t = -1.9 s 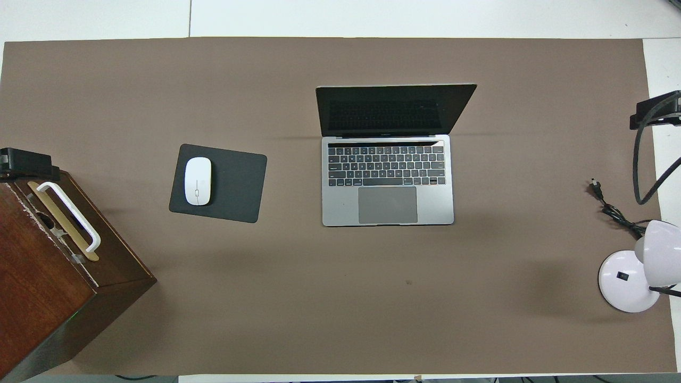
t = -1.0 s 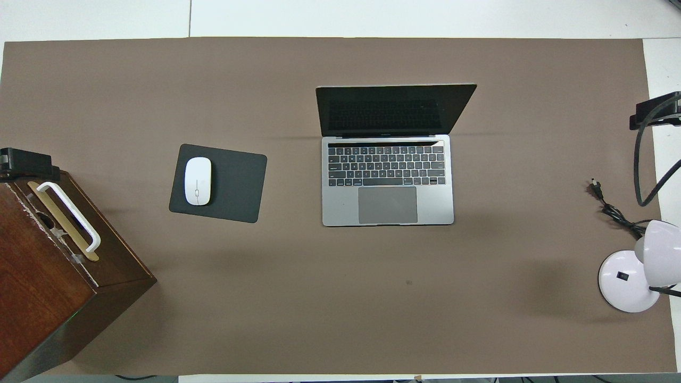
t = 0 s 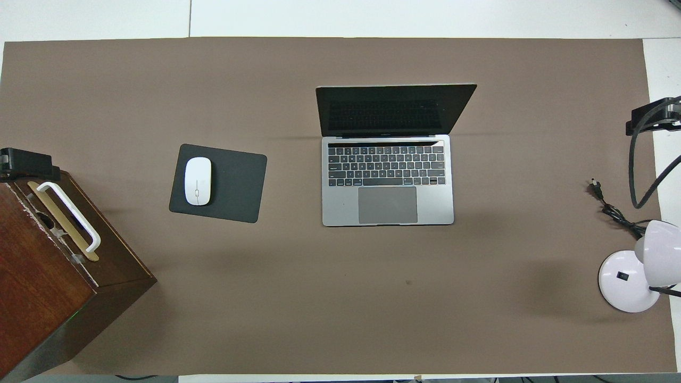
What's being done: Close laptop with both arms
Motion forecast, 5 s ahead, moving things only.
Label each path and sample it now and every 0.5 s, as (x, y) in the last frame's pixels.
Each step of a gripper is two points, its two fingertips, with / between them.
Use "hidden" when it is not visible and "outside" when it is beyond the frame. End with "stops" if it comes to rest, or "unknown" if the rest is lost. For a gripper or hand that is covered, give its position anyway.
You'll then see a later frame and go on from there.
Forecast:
robot's left gripper: (52, 173)/outside (52, 173)/outside (56, 173)/outside (56, 175)/(3, 184) (41, 180)/(37, 181) (90, 174)/(90, 174) (184, 176)/(184, 176) (260, 190)/(260, 190) (308, 197)/(307, 197) (331, 202)/(331, 202) (333, 203)/(332, 203)
robot's right gripper: outside/(631, 128) (672, 116)/(642, 114) (645, 95)/(644, 95) (645, 65)/(645, 65) (629, 41)/(629, 41) (582, 33)/(582, 33) (524, 25)/(524, 25) (478, 27)/(478, 27) (474, 27)/(474, 27) (461, 29)/(461, 29) (433, 36)/(432, 36)

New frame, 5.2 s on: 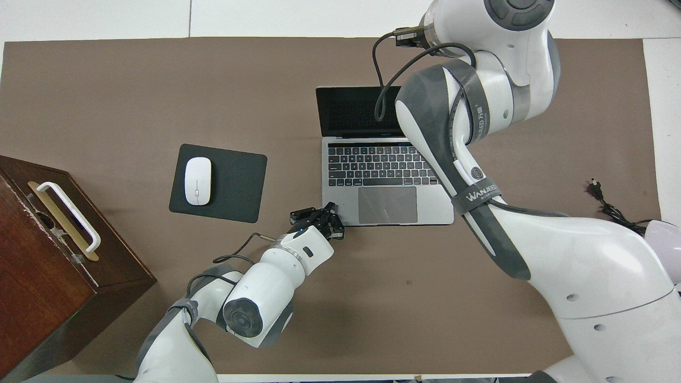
silver laptop: (392, 153) (392, 153) (392, 154) (392, 156) (392, 166) (392, 177) stops
robot's right gripper: (419, 40)/(419, 40) (397, 50)/(396, 50) (388, 65)/(387, 65) (387, 89)/(387, 89) (402, 114)/(401, 114) (399, 127)/(398, 127) (396, 140)/(395, 140) stops

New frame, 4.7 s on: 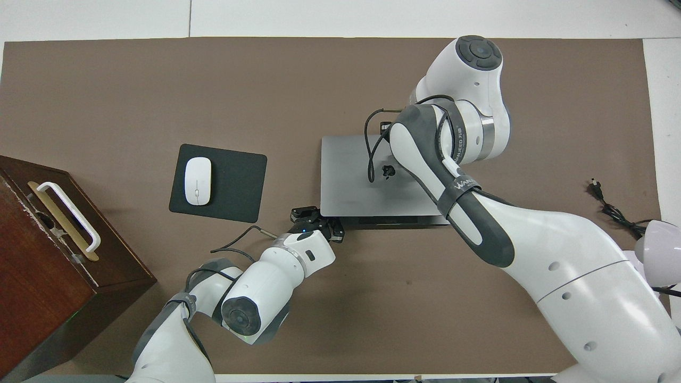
robot's left gripper: (334, 204)/(333, 204) (334, 204)/(333, 204) (334, 204)/(333, 204) (333, 204)/(333, 204) (325, 203)/(325, 203) (309, 215)/(308, 215) (291, 221)/(291, 221) (265, 212)/(264, 212) (203, 195)/(198, 194) (168, 185)/(125, 189) (117, 169)/(67, 178)
robot's right gripper: (395, 146)/(395, 146) (395, 145)/(395, 145) (416, 123)/(416, 123) (563, 83)/(558, 83) (613, 116)/(566, 114) (620, 146)/(569, 143) (628, 148)/(578, 145) outside/(634, 156) outside/(663, 165) outside/(650, 172) outside/(634, 171)

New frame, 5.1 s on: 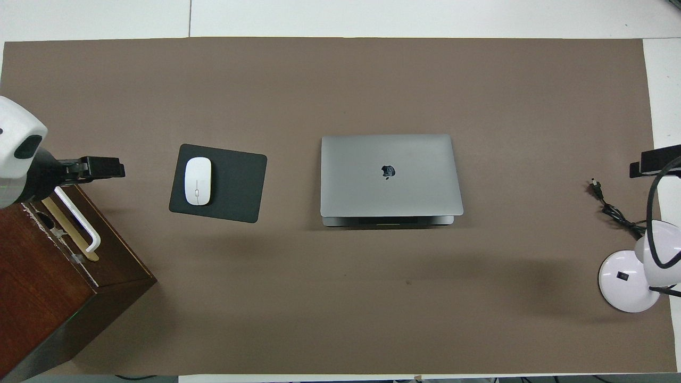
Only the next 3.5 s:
robot's left gripper: (111, 169)/(60, 178) (84, 163)/(28, 174) (88, 172)/(33, 182) (89, 179)/(33, 189) stops

